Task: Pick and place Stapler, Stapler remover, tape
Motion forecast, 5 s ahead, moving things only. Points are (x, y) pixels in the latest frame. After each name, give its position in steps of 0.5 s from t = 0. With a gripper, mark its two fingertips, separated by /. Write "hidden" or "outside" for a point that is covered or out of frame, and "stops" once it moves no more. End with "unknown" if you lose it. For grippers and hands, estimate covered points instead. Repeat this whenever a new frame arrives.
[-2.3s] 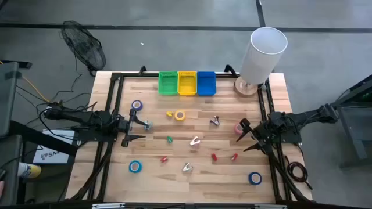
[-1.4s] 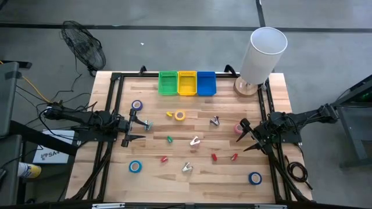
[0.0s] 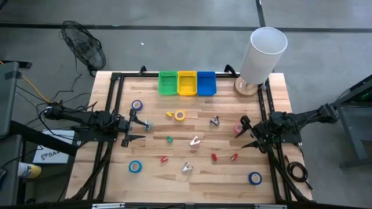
robot's right gripper: (240, 147)/(235, 138) (232, 115)/(234, 108) (231, 114)/(235, 109) (229, 124)/(236, 122) (228, 130)/(236, 128) (232, 130)/(240, 127) (234, 133)/(241, 130) (234, 135)/(239, 132) (233, 133)/(234, 132) (214, 111)/(215, 110) (203, 95)/(204, 95)

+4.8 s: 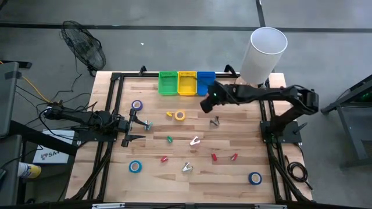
robot's right gripper: (206, 99)/(207, 98) (199, 89)/(200, 89) (202, 86)/(204, 85) (205, 89)/(206, 88) (205, 90)/(206, 89) (204, 90)/(207, 89) (203, 91)/(207, 89) (214, 96)/(219, 93) (218, 115)/(223, 112) (228, 144)/(233, 142) (240, 175)/(246, 175)

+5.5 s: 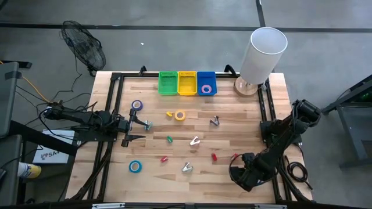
robot's right gripper: (244, 177)/(250, 177) (248, 176)/(253, 175) (249, 177)/(254, 176) (247, 179)/(252, 179) (247, 178)/(249, 178) (229, 157)/(230, 156) (210, 112)/(211, 112) (203, 84)/(204, 84) (204, 79)/(205, 79) (202, 80)/(203, 80) (201, 81)/(204, 80)

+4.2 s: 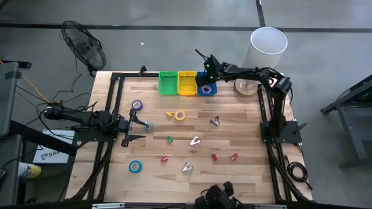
robot's right gripper: (202, 80)/(203, 80) (201, 81)/(203, 80) (200, 81)/(204, 80) (195, 82)/(199, 80) (184, 102)/(185, 97) (178, 113)/(179, 108) (177, 120)/(178, 115) (178, 121)/(179, 117) (180, 120)/(180, 119) (190, 100)/(191, 99) (200, 81)/(201, 80)

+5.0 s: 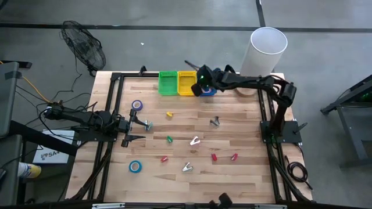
robot's right gripper: (200, 81)/(201, 80) (201, 79)/(203, 78) (200, 78)/(202, 77) (200, 78)/(201, 78) (199, 81)/(201, 80) (199, 80)/(201, 79) (199, 79)/(203, 77) (205, 84)/(209, 81) (210, 97)/(214, 93) (213, 112)/(218, 109) (217, 125)/(223, 121)

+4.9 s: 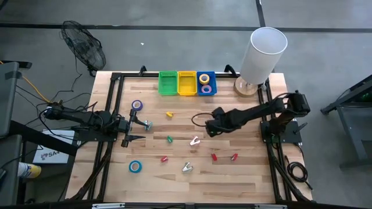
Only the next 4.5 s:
robot's right gripper: (217, 123)/(223, 119) (215, 129)/(220, 125) (213, 126)/(218, 122) (213, 124)/(218, 120) (214, 123)/(217, 120) (207, 121)/(208, 119) (193, 99)/(195, 96) (187, 85)/(189, 83) stops

